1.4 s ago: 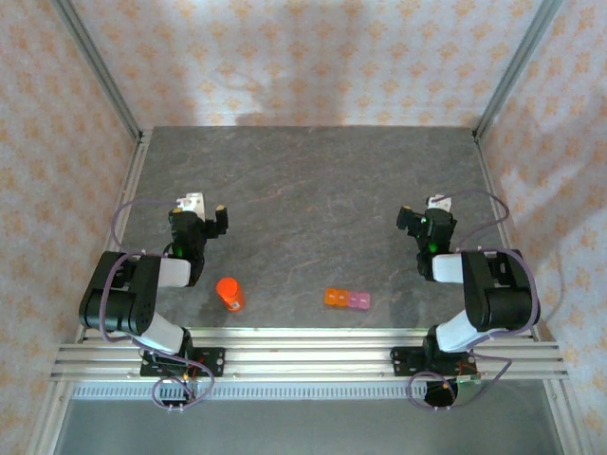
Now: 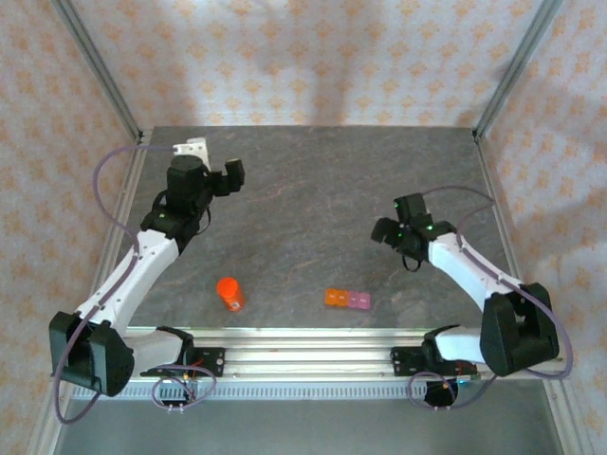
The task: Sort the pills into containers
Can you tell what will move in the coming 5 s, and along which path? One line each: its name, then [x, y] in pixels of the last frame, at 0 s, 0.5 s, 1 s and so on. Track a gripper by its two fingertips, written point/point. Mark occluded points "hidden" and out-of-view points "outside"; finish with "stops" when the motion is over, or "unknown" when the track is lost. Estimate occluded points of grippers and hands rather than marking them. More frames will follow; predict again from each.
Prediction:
orange and pink pill organizer: [347, 299] [347, 299] [347, 299] [347, 299] hidden hidden hidden [341, 286] stops
robot's left gripper: [197, 166]/[233, 162] [248, 172]/[284, 175] [262, 174]/[297, 179] [265, 174]/[300, 180] [265, 174]/[300, 180] [266, 174]/[301, 180] [266, 173]/[302, 178] [266, 173]/[302, 178] [265, 182]/[300, 185] [263, 183]/[298, 182] [262, 187]/[297, 185]
robot's right gripper: [381, 233]/[408, 246] [351, 270]/[384, 271] [349, 287]/[382, 291] [334, 291]/[366, 297] [328, 289]/[361, 288] [328, 301]/[360, 290] [325, 304]/[354, 286] [333, 284]/[365, 270] [331, 273]/[363, 267] [335, 287]/[365, 281] [338, 291]/[361, 285]

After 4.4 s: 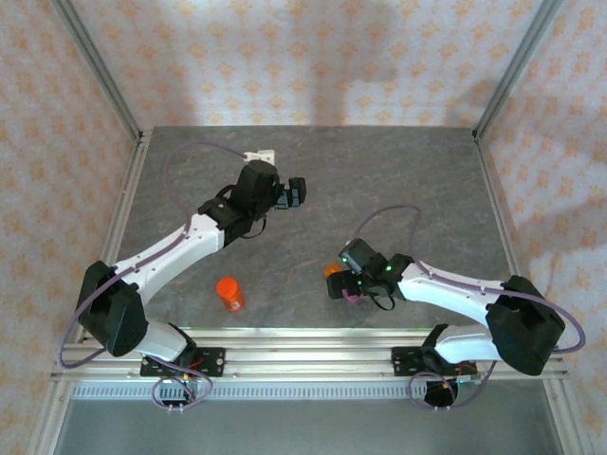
orange and pink pill organizer: [343, 283] [343, 283] [341, 275] [335, 254] [328, 234] [325, 226] [323, 223] stops
robot's left gripper: [264, 183]/[298, 183] [262, 186]/[297, 185] [262, 189]/[297, 187] [268, 196]/[301, 192] [288, 203]/[315, 194] [304, 198]/[323, 184] [309, 202]/[327, 187] [311, 205]/[330, 190] [308, 203]/[327, 188] [312, 204]/[330, 189] [316, 204]/[335, 190]
robot's right gripper: [335, 286]/[366, 280] [338, 291]/[361, 285] [342, 291]/[358, 287] [338, 269]/[349, 267] [324, 240]/[334, 239] [317, 232]/[326, 232] stops

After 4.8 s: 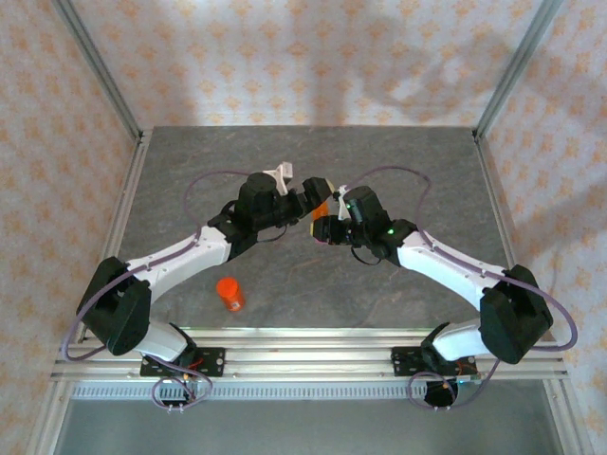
robot's left gripper: [313, 203]/[332, 188] [320, 202]/[338, 187] [311, 205]/[332, 190] [314, 203]/[335, 188] [321, 202]/[342, 187] [312, 199]/[334, 185] [305, 200]/[328, 186] [308, 200]/[330, 186] [313, 196]/[334, 181] [318, 196]/[340, 182] [323, 197]/[345, 183]

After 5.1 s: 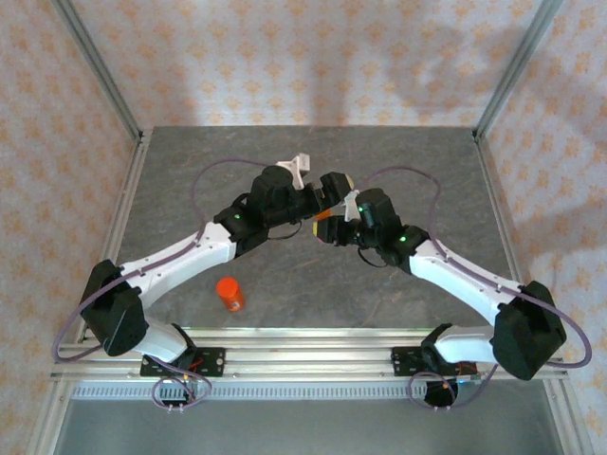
orange and pink pill organizer: [323, 216] [322, 222] [324, 238] [324, 243] [324, 247] [327, 249] [335, 245] stops
robot's left gripper: [329, 197]/[350, 183] [305, 188]/[327, 172] [278, 200]/[304, 186] [271, 205]/[298, 193] [269, 203]/[296, 190] [270, 202]/[297, 190] [272, 204]/[299, 191] [273, 202]/[300, 191] [273, 207]/[303, 200] [273, 209]/[304, 204] [273, 211]/[304, 209]
robot's right gripper: [317, 226]/[326, 226] [318, 232]/[326, 231] [321, 247]/[332, 246] [316, 259]/[328, 254] [310, 264]/[335, 254] [331, 267]/[358, 258] [352, 256]/[381, 250] [357, 247]/[387, 244] [340, 239]/[371, 238] [337, 240]/[366, 239] [335, 241]/[364, 241]

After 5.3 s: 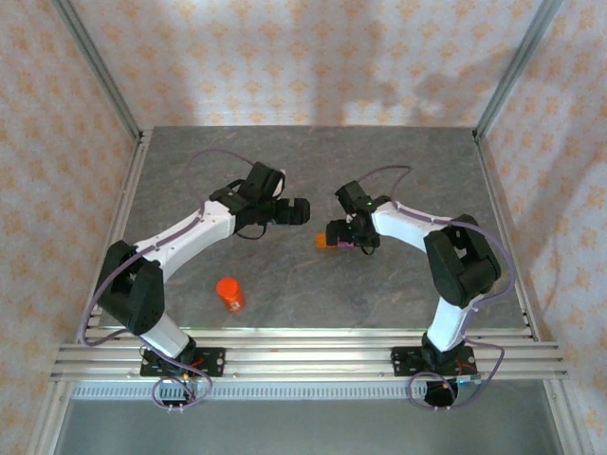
robot's left gripper: [272, 212]/[304, 212] [276, 213]/[307, 224] [292, 221]/[319, 239] [293, 227]/[318, 246] [294, 211]/[320, 229] [289, 206]/[316, 220] [258, 189]/[292, 193] [198, 198]/[231, 188] [166, 206]/[189, 182] [167, 213]/[187, 189] [169, 211]/[188, 186]
robot's right gripper: [334, 241]/[363, 241] [339, 236]/[368, 239] [345, 235]/[374, 239] [345, 236]/[372, 240] [344, 236]/[371, 241] [343, 236]/[370, 241] [340, 219]/[367, 223] [294, 230]/[323, 225] [238, 271]/[265, 252] [214, 294]/[238, 270] [223, 295]/[237, 281]

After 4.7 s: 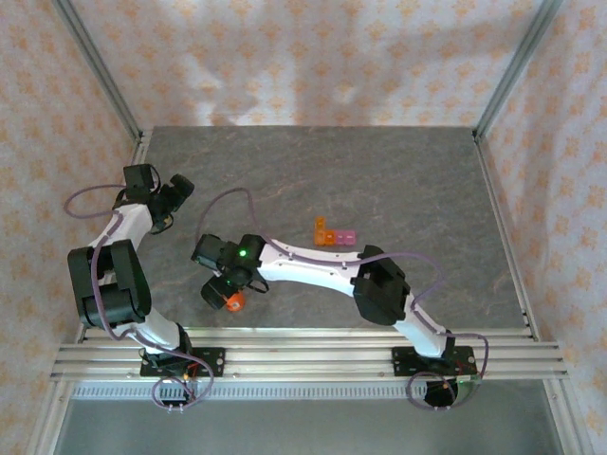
orange pill bottle: [230, 294] [230, 293] [266, 241] [310, 205] [339, 189] [336, 196] [331, 201] [326, 206] [324, 205] [324, 198] [326, 195]
robot's left gripper: [168, 212]/[187, 188] [170, 210]/[189, 186] [190, 205]/[209, 183] [224, 192]/[250, 181] [260, 189]/[287, 197] [294, 191]/[318, 216] [301, 196]/[323, 225] [306, 195]/[326, 223] [306, 193]/[329, 220] [291, 184]/[320, 207] [296, 186]/[320, 208]
robot's right gripper: [216, 297]/[239, 275] [224, 293]/[236, 281] [257, 244]/[271, 235] [314, 197]/[330, 193] [341, 177]/[356, 178] [332, 186]/[347, 188] [327, 195]/[340, 199] [323, 195]/[335, 199] [322, 195]/[335, 200] [322, 188]/[335, 192] [324, 185]/[337, 189]

